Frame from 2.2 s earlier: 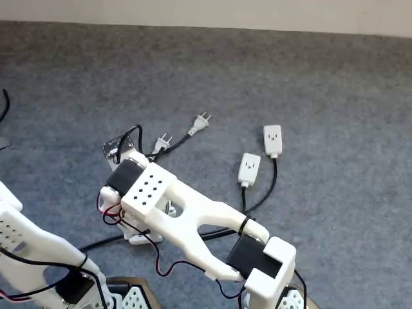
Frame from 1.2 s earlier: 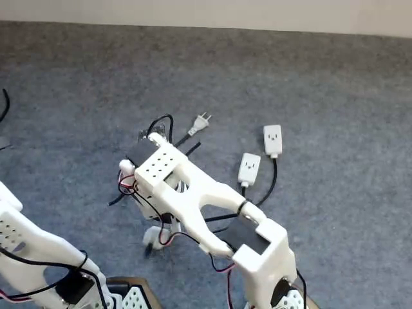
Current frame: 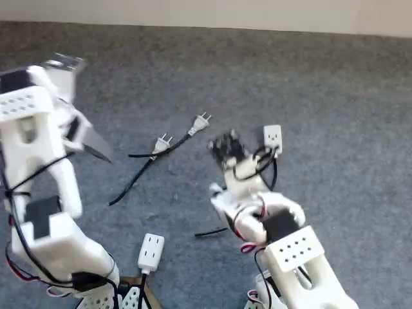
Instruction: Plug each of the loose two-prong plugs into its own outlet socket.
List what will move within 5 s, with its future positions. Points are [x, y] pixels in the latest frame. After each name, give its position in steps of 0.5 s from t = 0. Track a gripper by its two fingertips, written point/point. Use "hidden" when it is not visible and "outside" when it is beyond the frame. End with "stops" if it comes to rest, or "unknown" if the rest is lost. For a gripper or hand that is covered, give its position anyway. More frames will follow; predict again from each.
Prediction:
white outlet socket block: [151, 254] [150, 254] [149, 250] [154, 226] [167, 214] [180, 202] [188, 198] stops
white two-prong plug: [237, 224] [251, 232] [251, 232] [251, 232] [251, 232] [251, 232] [251, 232] [248, 227] [230, 212] [204, 193] [203, 188]
white two-prong plug: [161, 145] hidden [161, 145] [161, 145] hidden hidden hidden [153, 141] stops
left gripper: [111, 162]/[72, 156] [159, 247]/[132, 233] [159, 271]/[139, 257] [156, 243]/[145, 227] [163, 230]/[157, 213] [170, 216]/[169, 198] [174, 210]/[174, 190] [148, 176]/[145, 161] [106, 166]/[99, 156] [65, 184]/[55, 179] [58, 189]/[47, 184]
right gripper: [231, 225]/[243, 220] [245, 232]/[257, 227] [245, 232]/[257, 227] [245, 232]/[257, 227] [245, 232]/[257, 227] [245, 232]/[257, 227] [245, 232]/[257, 227] [242, 228]/[254, 223] [224, 212]/[236, 207] [198, 190]/[210, 186] [197, 185]/[210, 181]

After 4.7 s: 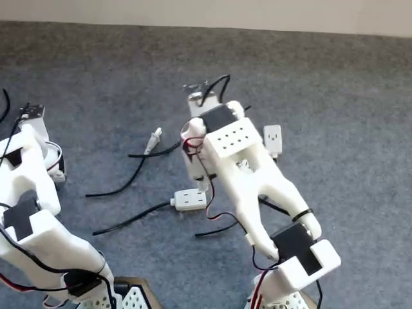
white two-prong plug: [203, 185] [203, 191] [204, 194] [203, 195] [202, 196] [202, 195] [203, 194] [203, 194] [203, 194] [198, 192] [152, 157]
left gripper: [58, 189]/[47, 184] [58, 189]/[47, 184] [58, 189]/[47, 184] [58, 189]/[47, 184] [63, 179]/[52, 174] [75, 159]/[65, 154] [102, 164]/[91, 155] [150, 196]/[137, 181] [184, 219]/[175, 199] [185, 217]/[176, 196] [143, 183]/[132, 168]
right gripper: [197, 182]/[209, 177] [197, 187]/[210, 183] [198, 191]/[210, 187] [197, 193]/[209, 189] [196, 195]/[209, 191] [196, 198]/[209, 193] [211, 198]/[228, 192] [242, 205]/[266, 197] [253, 224]/[277, 218] stops

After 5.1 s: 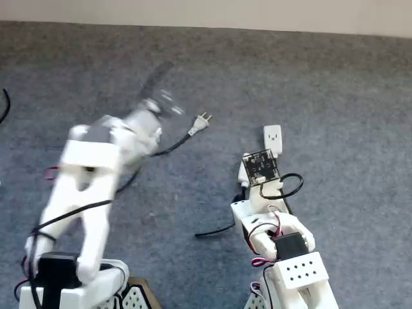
white outlet socket block: [248, 170] [248, 170] [248, 170] [248, 170] [248, 170] [248, 170] [248, 170] [248, 170] [230, 179] [198, 195] [178, 204]
white two-prong plug: [132, 142] [38, 120] [14, 131] hidden [13, 133] [13, 133] [13, 133] hidden hidden [13, 133] hidden
left gripper: [126, 169]/[114, 156] [50, 157]/[33, 153] [29, 154]/[9, 154] [28, 133]/[5, 136] [133, 145]/[109, 137] [172, 151]/[151, 137] [152, 145]/[133, 134] [78, 146]/[57, 144] [37, 151]/[14, 153] [36, 155]/[12, 157] [53, 161]/[29, 161]
right gripper: [252, 226]/[276, 220] [252, 226]/[276, 220] [252, 226]/[276, 220] [269, 217]/[294, 215] [316, 223]/[339, 230] [324, 222]/[347, 231] [303, 215]/[327, 220] [261, 189]/[287, 188] [222, 186]/[245, 179] [191, 205]/[209, 192] [191, 211]/[211, 193]

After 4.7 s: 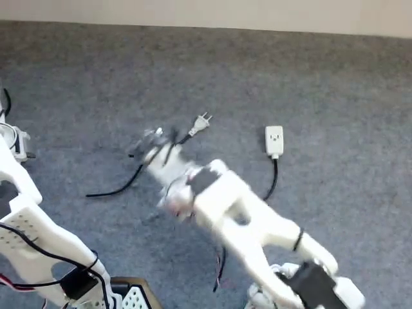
white outlet socket block: [185, 201] [173, 205] [161, 209] [159, 207] [158, 198] [158, 189] [147, 178] [145, 185] [146, 183] [146, 179] [145, 184]
left gripper: [35, 156]/[12, 159] [66, 165]/[41, 162] [96, 173]/[71, 165] [133, 203]/[115, 189] [145, 203]/[131, 186] [157, 203]/[148, 183] [139, 179]/[127, 162] [136, 193]/[123, 174] [131, 203]/[121, 185] [128, 192]/[117, 178] [132, 204]/[121, 188]
right gripper: [179, 212]/[194, 197] [199, 210]/[223, 191] [218, 208]/[251, 185] [258, 223]/[298, 212] stops

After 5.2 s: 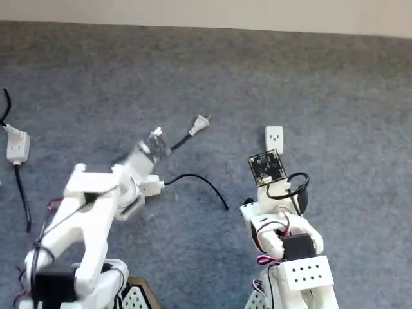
white outlet socket block: [145, 187] [145, 184] [145, 182] [148, 181] [153, 181] [155, 187] [165, 206] [162, 204] [155, 197] [149, 191] [149, 191]
white two-prong plug: [200, 124] [200, 124] [200, 124] [200, 124] [200, 124] [196, 123] [193, 122] stops
left gripper: [134, 215]/[122, 198] [133, 208]/[122, 191] [132, 200]/[121, 183] [132, 195]/[121, 179] [132, 194]/[120, 180] [144, 189]/[134, 177] [153, 205]/[142, 192] [143, 207]/[133, 194] [136, 199]/[122, 186] [129, 192]/[114, 178] [135, 189]/[121, 176]

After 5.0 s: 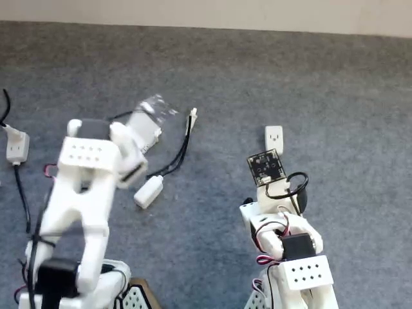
white outlet socket block: [149, 191] [149, 191] [141, 190] [144, 205] [148, 220] [152, 219] [156, 207] [162, 199] [173, 206] stops
left gripper: [135, 189]/[121, 176] [160, 202]/[143, 185] [147, 199]/[135, 182] [154, 214]/[145, 196] [161, 228]/[155, 210] [164, 228]/[160, 209] [166, 218]/[162, 199] [170, 211]/[166, 192] [180, 214]/[176, 194] [161, 181]/[154, 167] [77, 140]/[58, 138]
right gripper: [259, 226]/[299, 215] [259, 226]/[299, 215] [259, 226]/[299, 215] [259, 226]/[299, 215] [259, 226]/[299, 215] [259, 226]/[299, 215] [259, 226]/[299, 215] [259, 226]/[299, 215] [259, 226]/[299, 215] [257, 221]/[295, 210] [232, 189]/[262, 179]

